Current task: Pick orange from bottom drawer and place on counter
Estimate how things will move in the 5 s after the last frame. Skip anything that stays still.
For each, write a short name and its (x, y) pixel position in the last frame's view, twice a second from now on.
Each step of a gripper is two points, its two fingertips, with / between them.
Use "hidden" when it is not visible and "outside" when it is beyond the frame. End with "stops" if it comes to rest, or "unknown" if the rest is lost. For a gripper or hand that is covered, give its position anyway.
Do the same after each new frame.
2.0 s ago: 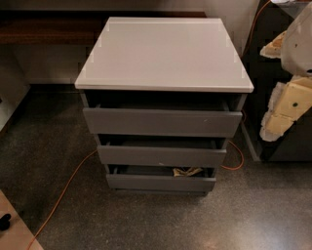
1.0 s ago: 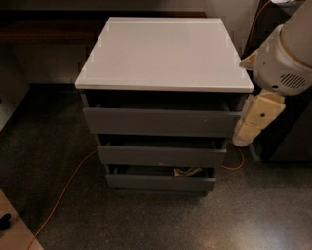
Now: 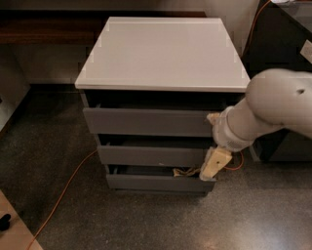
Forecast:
robot gripper: (205, 179)/(208, 117) (200, 184)/(203, 126) (195, 189)/(197, 135) (191, 196)/(194, 143) (188, 205)/(190, 156) (183, 206)/(184, 160) (179, 207)/(178, 166) (179, 208)/(179, 167) (179, 210)/(178, 171) (180, 212)/(178, 173) (180, 209)/(179, 172)

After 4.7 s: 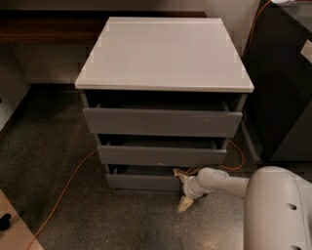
gray drawer: (161, 178) (161, 178) (161, 178) (161, 178) (161, 180) (160, 183) (160, 187) (160, 188) stops
brown chip bag: (184, 168) (184, 168) (184, 168) (184, 169) (182, 171) (181, 174) (180, 178) (180, 179) stops
robot gripper: (180, 212)/(178, 173) (181, 207)/(179, 171) (179, 199)/(178, 172) (177, 192)/(177, 175) (177, 191)/(176, 179) (177, 194)/(176, 185) (176, 200)/(175, 191) (176, 202)/(175, 194) (175, 204)/(175, 196) (175, 204)/(175, 196) (172, 210)/(172, 195)

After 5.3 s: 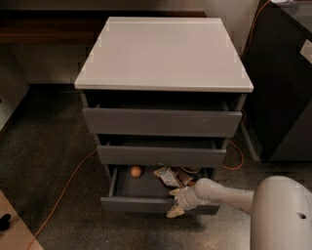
orange: (136, 171) (136, 171) (136, 171) (136, 171) (136, 171) (136, 171) (136, 171) (136, 175) (135, 181) (135, 184) (135, 185)
gray drawer: (160, 190) (160, 190) (160, 190) (160, 190) (160, 190) (160, 190) (160, 190) (160, 193) (160, 197) (160, 199) (160, 200)
brown chip bag: (180, 182) (180, 182) (180, 182) (180, 182) (180, 182) (180, 182) (180, 182) (180, 186) (180, 191) (181, 194) (181, 196)
white bowl: (191, 164) (191, 164) (191, 164) (191, 164) (191, 164) (191, 164) (191, 164) (191, 167) (191, 172) (191, 175) (191, 177)
robot gripper: (168, 216)/(170, 193) (164, 218)/(169, 187) (162, 207)/(167, 180) (163, 193)/(166, 183) (164, 191)/(165, 186) (164, 194)/(166, 189) (164, 196)/(166, 192) (163, 201)/(165, 197) (162, 208)/(164, 204) (161, 212)/(163, 208) (160, 215)/(162, 210)

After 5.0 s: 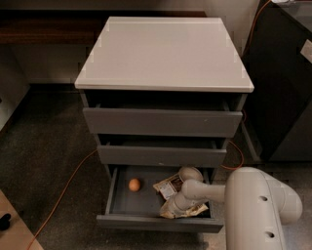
orange: (135, 185) (134, 189) (134, 191) (134, 194) stops
gray drawer: (160, 200) (160, 203) (160, 205) stops
brown chip bag: (181, 196) (181, 200) (181, 203) (181, 205) stops
white bowl: (191, 177) (191, 180) (191, 183) (192, 185) stops
robot gripper: (160, 215)/(162, 210) (160, 220)/(161, 216) (160, 222)/(162, 218) (161, 223)/(163, 219) (159, 219)/(161, 214) (156, 211)/(157, 206) (153, 204)/(154, 199) (152, 210)/(154, 196) (151, 216)/(153, 194) (148, 214)/(153, 185) (145, 211)/(153, 176)

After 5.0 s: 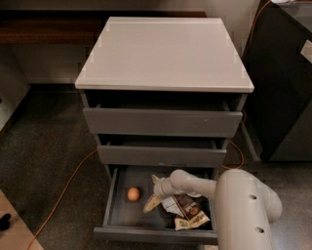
orange: (134, 194) (134, 194) (134, 194) (134, 194) (134, 194) (134, 194) (134, 193) (134, 193) (133, 193) (129, 196) (126, 197)
robot gripper: (145, 211)/(153, 176) (143, 209)/(152, 174) (141, 209)/(151, 176) (139, 209)/(148, 177) (133, 210)/(142, 178) (128, 208)/(136, 180) (128, 201)/(132, 185) (127, 201)/(131, 186) (127, 201)/(131, 186) (122, 204)/(126, 188) (118, 206)/(122, 188)

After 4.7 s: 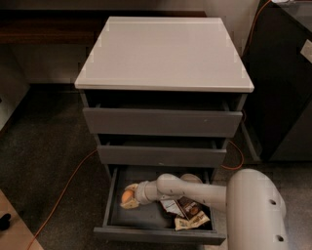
orange: (128, 197) (125, 197) (126, 195) (129, 194) (130, 188) (130, 181) (128, 175) (127, 171) (125, 163) (122, 152) (121, 140)
robot gripper: (121, 206)/(125, 189) (116, 206)/(121, 188) (117, 205)/(122, 186) (120, 203)/(125, 183) (121, 198)/(126, 178) (121, 191)/(125, 171) (119, 186)/(122, 165) (117, 182)/(120, 160) (115, 175)/(118, 153) (112, 165)/(115, 142) (110, 153)/(113, 130)

